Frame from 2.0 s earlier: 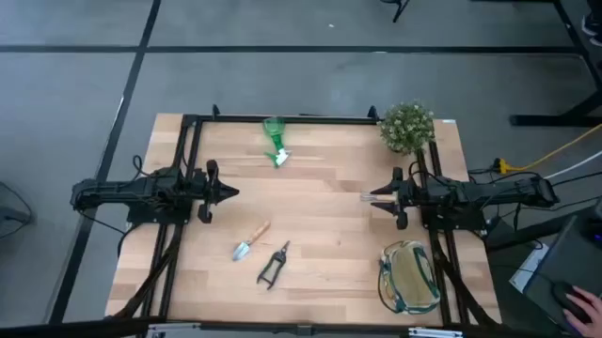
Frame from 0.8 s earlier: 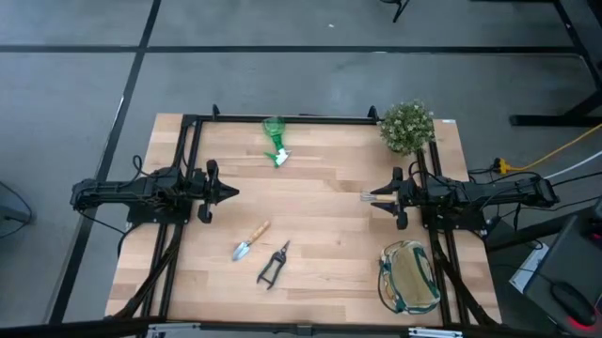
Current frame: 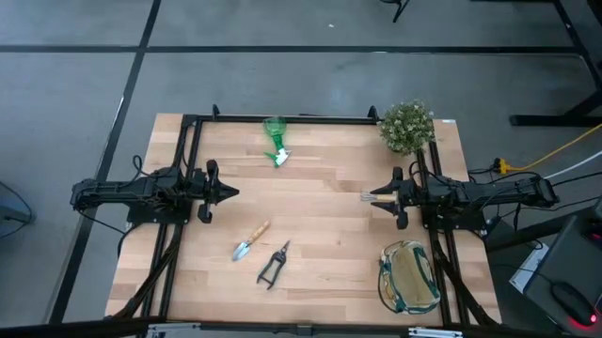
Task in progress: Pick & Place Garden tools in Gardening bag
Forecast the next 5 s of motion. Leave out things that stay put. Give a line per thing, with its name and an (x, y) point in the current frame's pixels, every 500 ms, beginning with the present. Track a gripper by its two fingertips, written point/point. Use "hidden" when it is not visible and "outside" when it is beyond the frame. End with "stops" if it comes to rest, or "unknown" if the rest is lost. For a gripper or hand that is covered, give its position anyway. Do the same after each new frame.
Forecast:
robot's right gripper: (371, 203)/(371, 193) (371, 197)/(371, 190) (369, 191)/(370, 183) (371, 195)/(373, 187) (369, 197)/(372, 188) (368, 192)/(371, 183) (368, 194)/(371, 185) (375, 196)/(381, 183) (376, 201)/(379, 189) stops

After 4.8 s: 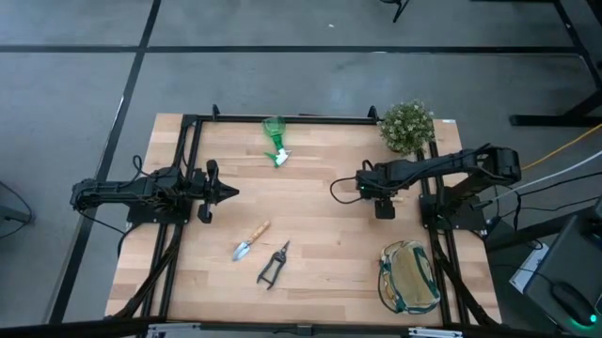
small hand rake with wooden handle: (381, 197) (381, 198) (380, 198) (366, 200) (370, 187) (373, 176) (374, 176) (375, 182) (385, 210) (406, 246) (411, 260)
robot's right gripper: (380, 202)/(380, 190) (379, 202)/(379, 196) (378, 203)/(378, 199) (363, 200)/(364, 197) (362, 187)/(363, 185) (369, 174)/(369, 172) (369, 168)/(370, 167) (371, 165)/(371, 164) (383, 212)/(381, 210) (406, 252)/(404, 250) (408, 262)/(406, 260)

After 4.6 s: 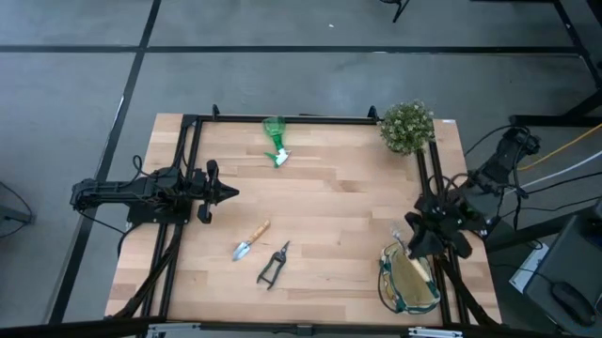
small hand rake with wooden handle: (410, 253) (411, 262) (412, 271) (413, 274) (414, 276) (413, 277) (412, 276) (412, 277) (413, 278) (413, 278) hidden
robot's right gripper: (409, 258)/(406, 256) (408, 262)/(406, 259) (413, 278)/(412, 275) (410, 277)/(410, 275) (413, 277)/(414, 275) (409, 276)/(411, 273) (408, 275)/(410, 273) (414, 281)/(416, 276) (414, 283)/(416, 278) (414, 289)/(416, 284) (403, 280)/(403, 275)

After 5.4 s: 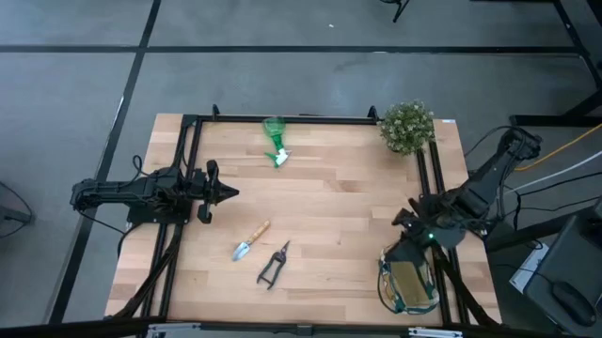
robot's left gripper: (239, 193)/(239, 194) (239, 193)/(239, 194) (239, 193)/(239, 194) (239, 193)/(239, 194) (239, 193)/(239, 194) (240, 189)/(240, 189) (237, 169)/(237, 170) (244, 169)/(244, 169) (264, 158)/(264, 158) (268, 147)/(268, 147) (274, 154)/(276, 156)
robot's right gripper: (384, 258)/(385, 254) (361, 222)/(363, 218) (350, 207)/(352, 201) (344, 204)/(345, 195) (344, 208)/(345, 199) (344, 207)/(346, 198) (344, 206)/(346, 198) (344, 196)/(347, 188) (344, 194)/(347, 186) (344, 202)/(346, 194) (344, 203)/(346, 194)

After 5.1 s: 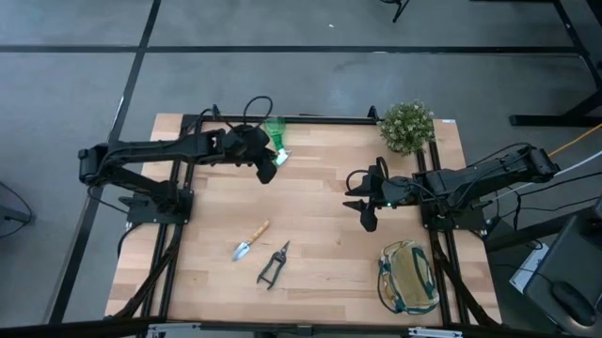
green spray bottle: (277, 141) (277, 141) (277, 141) (277, 141) (274, 142) (270, 146) (269, 156) (266, 163) stops
robot's left gripper: (274, 153)/(276, 156) (274, 156)/(276, 163) (270, 153)/(271, 160) (268, 151)/(268, 158) (272, 152)/(272, 159) (270, 157)/(270, 163) (272, 176)/(272, 177) (272, 175)/(272, 179) (262, 157)/(262, 167) (238, 145)/(239, 157) (236, 145)/(237, 157)
robot's right gripper: (344, 203)/(346, 194) (344, 201)/(346, 192) (344, 201)/(346, 192) (344, 201)/(346, 193) (344, 201)/(346, 193) (344, 201)/(346, 193) (344, 201)/(346, 193) (344, 203)/(346, 194) (344, 203)/(346, 194) (344, 201)/(346, 193) (329, 185)/(332, 178)

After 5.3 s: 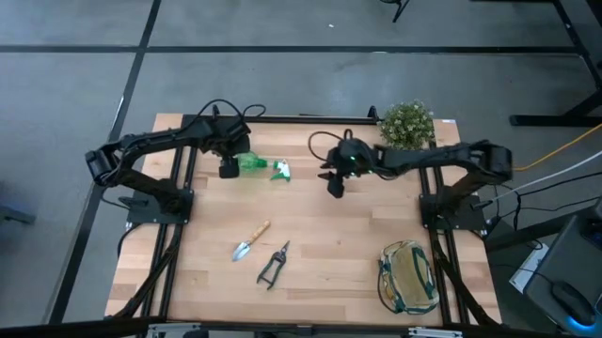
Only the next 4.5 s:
green spray bottle: (262, 164) (266, 164) (270, 164) (278, 164) (282, 169) (286, 186) stops
robot's left gripper: (234, 150)/(235, 161) (241, 151)/(242, 162) (251, 154)/(252, 165) (261, 165)/(261, 175) (263, 173)/(261, 184) (264, 195)/(259, 206) (259, 182)/(258, 194) (273, 167)/(276, 182) (280, 171)/(282, 190) (277, 176)/(277, 195)
robot's right gripper: (318, 175)/(320, 168) (305, 172)/(306, 164) (298, 175)/(299, 168) (299, 179)/(300, 172) (304, 186)/(305, 180) (313, 203)/(313, 197) (319, 210)/(319, 205) (321, 200)/(321, 194) (327, 194)/(327, 188) (327, 195)/(327, 189)

